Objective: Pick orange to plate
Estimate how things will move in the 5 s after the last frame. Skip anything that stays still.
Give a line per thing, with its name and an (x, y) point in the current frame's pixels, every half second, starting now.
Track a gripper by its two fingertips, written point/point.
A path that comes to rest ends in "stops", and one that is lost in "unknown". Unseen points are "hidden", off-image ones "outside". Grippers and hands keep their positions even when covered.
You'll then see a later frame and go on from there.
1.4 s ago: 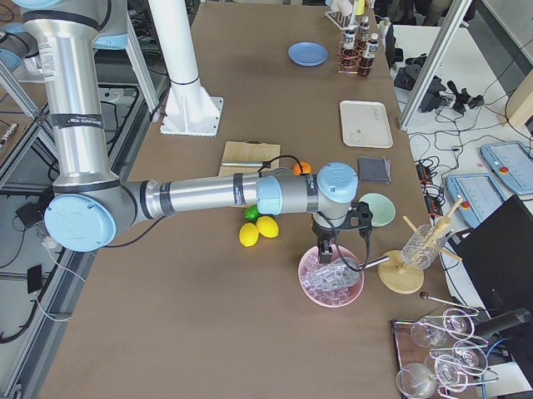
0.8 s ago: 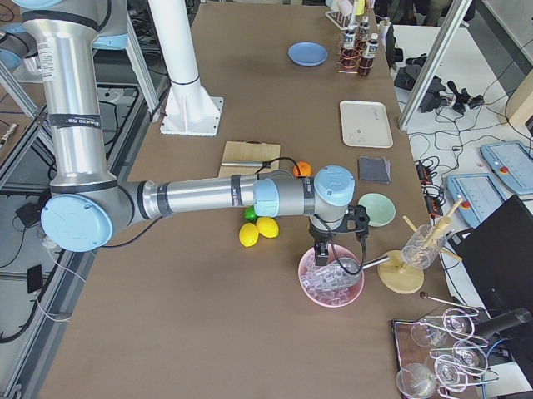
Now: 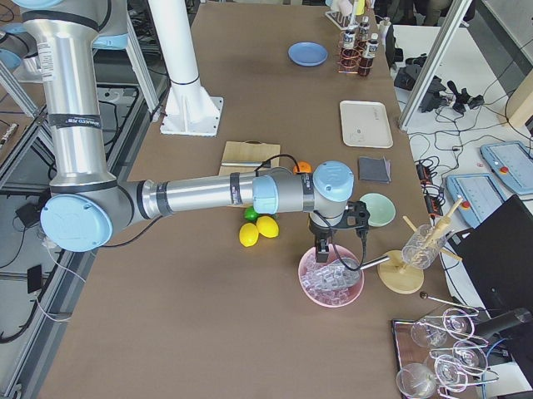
robot's left gripper: outside outside outside outside outside outside (314, 3)/(309, 11) (315, 21)/(310, 26) (308, 40)/(304, 45) (306, 45)/(303, 49) (307, 49)/(307, 50)
robot's right gripper: (318, 228)/(319, 257) (318, 228)/(319, 256) (318, 227)/(319, 256) (319, 225)/(321, 254) (319, 225)/(320, 253) (320, 223)/(322, 251) (328, 210)/(330, 237) (339, 183)/(340, 208) (340, 172)/(341, 196) (339, 169)/(340, 192) (339, 169)/(339, 191)

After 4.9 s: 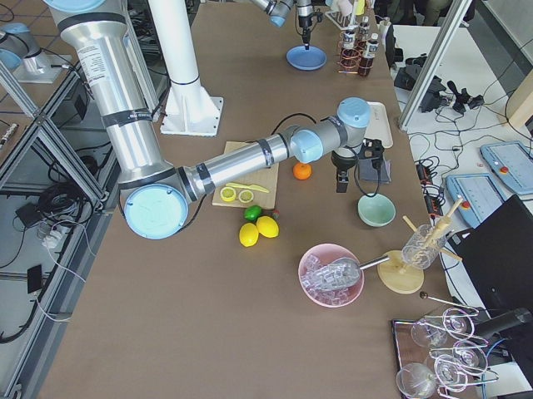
blue plate: (306, 57) (306, 65) (306, 72) (306, 80) (303, 92) (300, 105) (298, 115) stops
robot's left gripper: (306, 49)/(306, 50) (311, 46)/(311, 46) (312, 46)/(312, 46) (303, 69)/(303, 70) (292, 89)/(292, 89) (294, 100)/(294, 100) (295, 98)/(295, 100) (301, 82)/(303, 88) (311, 66)/(310, 73) stops
robot's right gripper: (339, 169)/(339, 191) (340, 168)/(340, 190) (338, 165)/(338, 186) (338, 160)/(337, 179) (334, 159)/(333, 178) (332, 158)/(331, 177) (331, 156)/(329, 175) (324, 154)/(323, 173) (314, 155)/(314, 172) (307, 158)/(307, 174) (304, 162)/(304, 178)

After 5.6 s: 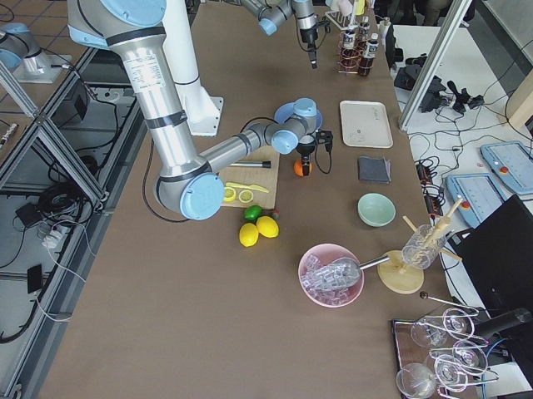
orange fruit: (303, 167) (298, 143) (294, 121) (296, 118) (297, 115) (297, 115) (296, 115) (296, 116) hidden hidden (296, 116)
robot's left gripper: (315, 60)/(314, 67) (319, 43)/(315, 50) (321, 26)/(315, 34) (318, 21)/(313, 30) (318, 20)/(313, 29) (318, 20)/(314, 29) (317, 20)/(313, 29) (313, 10)/(308, 19) outside outside outside
robot's right gripper: (306, 160)/(306, 173) (305, 136)/(304, 149) (297, 116)/(296, 128) (298, 111)/(297, 122) (301, 110)/(300, 121) (298, 114)/(298, 124) (300, 103)/(299, 116) (307, 93)/(304, 107) (314, 128)/(314, 145) (316, 190)/(319, 214) (302, 227)/(303, 254)

